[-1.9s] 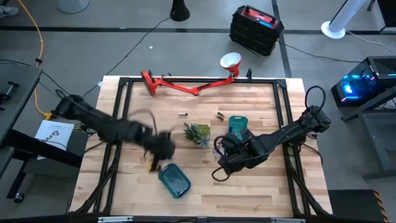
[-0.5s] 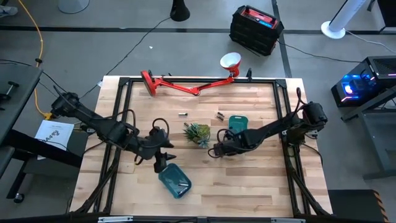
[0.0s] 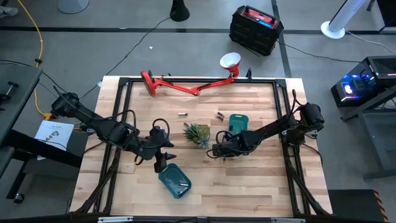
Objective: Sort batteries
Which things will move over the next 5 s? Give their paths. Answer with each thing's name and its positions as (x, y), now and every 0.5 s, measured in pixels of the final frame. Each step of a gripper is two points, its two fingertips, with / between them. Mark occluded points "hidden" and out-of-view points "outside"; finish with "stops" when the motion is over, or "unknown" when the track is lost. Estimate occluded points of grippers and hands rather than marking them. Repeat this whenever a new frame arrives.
dark blue tray: (174, 181) (174, 181) (174, 181) (174, 181) (176, 181) (182, 178) (192, 170) stops
black and silver battery: (183, 185) (183, 185) (183, 185) (183, 185) hidden (186, 187) (195, 176) stops
robot's left gripper: (174, 146)/(176, 156) (175, 144)/(177, 153) (174, 133)/(176, 142) (156, 166)/(158, 174) (155, 190)/(155, 191) (171, 178)/(171, 178) (179, 172)/(179, 172) (181, 164)/(181, 164) stops
robot's right gripper: (221, 154)/(227, 154) (228, 161)/(229, 161) (213, 161)/(213, 161) (183, 175)/(183, 175) (175, 177)/(175, 177) (184, 176)/(186, 171) (209, 159)/(210, 152) (222, 163)/(220, 157) (219, 157)/(216, 152) (220, 161)/(218, 158) (219, 158)/(218, 155)

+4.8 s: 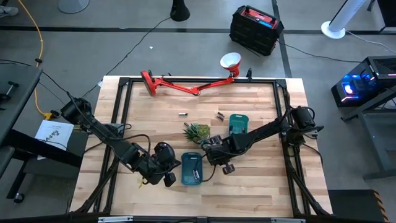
robot's left gripper: (181, 163)/(181, 163) (182, 162)/(182, 162) (182, 164)/(182, 164) (180, 165)/(180, 165) (180, 160)/(180, 160) (172, 140)/(172, 140) (172, 144)/(172, 144) (171, 143)/(171, 143) stops
robot's right gripper: (217, 160)/(215, 157) (224, 157)/(226, 153) (218, 156)/(219, 153) (223, 158)/(220, 152) (224, 158)/(224, 157) (201, 169)/(201, 169) (197, 167)/(198, 160) (216, 155)/(215, 147) (218, 157)/(216, 149) (217, 151)/(215, 144) (214, 146)/(213, 139)

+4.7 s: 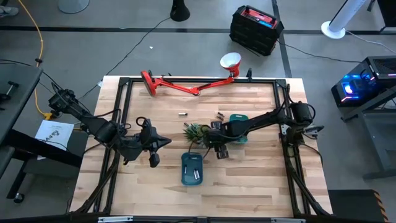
black and silver battery: (183, 115) (183, 115) (183, 115) (183, 115) (183, 115) (183, 115) (183, 115) (183, 115) (183, 115) (182, 118) (182, 128)
robot's left gripper: (171, 140)/(171, 140) (171, 140)/(171, 140) (171, 139)/(171, 139) (174, 134)/(174, 134) (174, 136)/(174, 136) (175, 134)/(175, 134) (182, 120)/(184, 124) (179, 110)/(181, 116) (182, 112)/(182, 118) (177, 117)/(177, 118) (176, 132)/(176, 133)
robot's right gripper: (214, 146)/(213, 139) (215, 147)/(214, 143) (217, 151)/(217, 151) (201, 163)/(201, 162) (196, 167)/(196, 167) (196, 166)/(196, 158) (215, 128)/(219, 119) (226, 121)/(231, 113) (226, 117)/(231, 109) (226, 113)/(232, 107) (226, 112)/(233, 106)

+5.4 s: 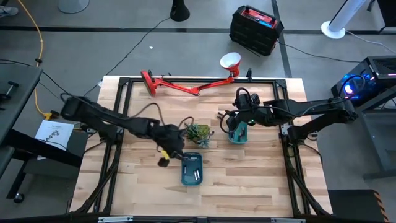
black and silver battery: (185, 159) (188, 166) (189, 169) stops
robot's left gripper: (184, 158)/(183, 160) (186, 145)/(184, 153) (186, 122)/(184, 128) (188, 121)/(186, 126) (185, 125)/(185, 126) (197, 102)/(197, 102) (221, 120)/(221, 121) (229, 119)/(229, 119) (232, 118)/(232, 118) (237, 124)/(237, 124) (234, 123)/(235, 129)
robot's right gripper: (226, 111)/(233, 105) (226, 113)/(232, 107) (226, 113)/(232, 107) (225, 113)/(232, 107) (225, 113)/(231, 107) (228, 105)/(235, 100) (227, 104)/(233, 98) (227, 99)/(233, 93) (225, 98)/(231, 92) (224, 89)/(228, 82) (224, 88)/(229, 82)

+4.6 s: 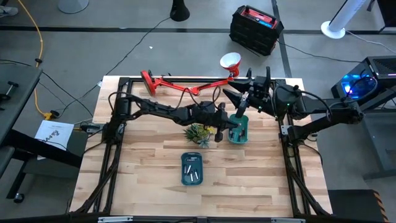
black and copper battery: hidden hidden hidden (220, 118) hidden hidden hidden hidden hidden (220, 105) (220, 105)
robot's left gripper: (237, 125)/(237, 125) (233, 120)/(234, 127) (206, 112)/(207, 118) (192, 102)/(192, 109) (186, 100)/(187, 107) (180, 93)/(180, 100) (159, 78)/(160, 86) (162, 80)/(163, 87) (162, 79)/(163, 87) (158, 75)/(159, 83) (158, 75)/(159, 83)
robot's right gripper: (224, 89)/(229, 82) (224, 88)/(229, 82) (233, 103)/(241, 100) (221, 114)/(227, 109) (218, 117)/(222, 113) (221, 114)/(221, 114) (221, 107)/(221, 107) (220, 116)/(223, 113) (226, 122)/(229, 117) (224, 109)/(224, 109) (236, 127)/(237, 126)

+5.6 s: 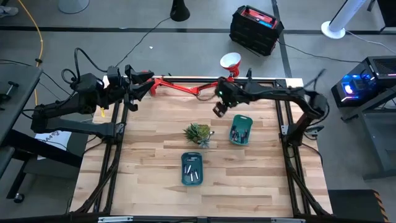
succulent plant: (198, 134) (198, 134) (198, 134) (198, 134) (197, 133) (192, 126) (186, 120) (185, 115) stops
robot's left gripper: (154, 74)/(154, 81) (154, 74)/(154, 81) (153, 73)/(153, 80) (163, 83)/(163, 90) (173, 96)/(174, 103) (171, 134)/(171, 134) (171, 138)/(171, 138) (172, 135)/(172, 135) (172, 134)/(172, 134) (172, 134)/(172, 134) (175, 131)/(175, 131)
robot's right gripper: (219, 107)/(224, 102) (217, 106)/(223, 102) (224, 114)/(224, 114) (237, 125)/(237, 125) (228, 135)/(233, 129) (211, 140)/(211, 139) (198, 132)/(198, 132) (194, 109)/(194, 109) (206, 133)/(206, 129) (209, 137)/(207, 130) (212, 134)/(212, 134)

